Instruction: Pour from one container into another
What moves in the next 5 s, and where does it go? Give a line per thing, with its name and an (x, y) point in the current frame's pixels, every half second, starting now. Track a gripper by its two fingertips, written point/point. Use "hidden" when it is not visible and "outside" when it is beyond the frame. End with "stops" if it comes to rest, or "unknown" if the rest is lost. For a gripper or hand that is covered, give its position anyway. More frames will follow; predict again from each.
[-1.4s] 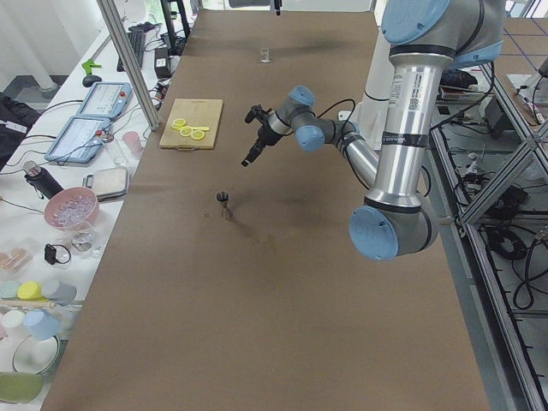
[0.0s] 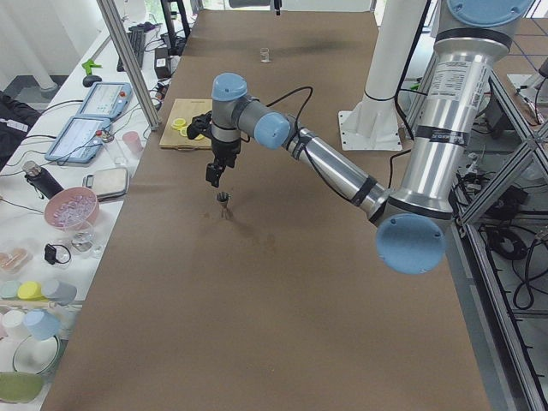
robot's left gripper: (216, 186)/(231, 168) (229, 227)/(240, 204) (247, 261)/(255, 234) (263, 281)/(266, 251) (267, 285)/(269, 254) stops

